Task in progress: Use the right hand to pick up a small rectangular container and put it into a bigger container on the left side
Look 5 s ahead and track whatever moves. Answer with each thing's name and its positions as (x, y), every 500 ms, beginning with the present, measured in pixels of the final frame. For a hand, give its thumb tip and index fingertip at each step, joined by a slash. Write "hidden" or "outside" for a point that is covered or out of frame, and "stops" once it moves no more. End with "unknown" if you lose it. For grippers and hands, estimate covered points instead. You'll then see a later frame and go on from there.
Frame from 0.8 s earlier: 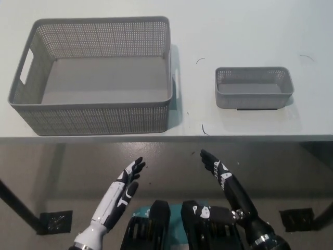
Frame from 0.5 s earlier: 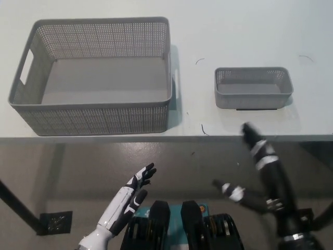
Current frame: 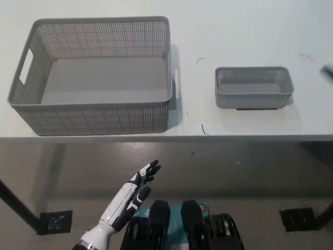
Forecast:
small gray rectangular basket: (254, 87) (254, 87) (254, 87) (254, 87) (254, 87) (255, 88) (256, 93) (254, 92) (251, 65) hidden hidden
left robot hand: (149, 187)/(157, 160) (149, 188)/(157, 162) (148, 188)/(156, 162) (145, 184)/(153, 159) (143, 180)/(151, 154) (144, 179)/(152, 153) (144, 179)/(152, 153) (144, 180)/(152, 153) (144, 181)/(152, 154) (144, 181)/(152, 154) (148, 183)/(157, 157)
right robot hand: (322, 69)/(332, 23) outside (264, 31)/(255, 0) (267, 35)/(251, 0) (263, 56)/(243, 18) (257, 89)/(239, 53) (255, 112)/(241, 75) (248, 111)/(244, 76) (243, 83)/(246, 46) outside outside

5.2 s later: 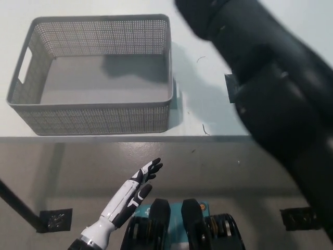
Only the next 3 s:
small gray rectangular basket: hidden (90, 17) (113, 80) stops
left robot hand: (151, 185)/(160, 158) (152, 185)/(161, 159) (154, 183)/(163, 157) (155, 181)/(164, 155) (150, 178)/(159, 153) (147, 178)/(156, 153) (145, 175)/(153, 151)
right robot hand: outside (71, 8)/(79, 0) (89, 23)/(86, 0) (92, 5)/(96, 0) outside (214, 122)/(222, 63) (204, 204)/(207, 136)

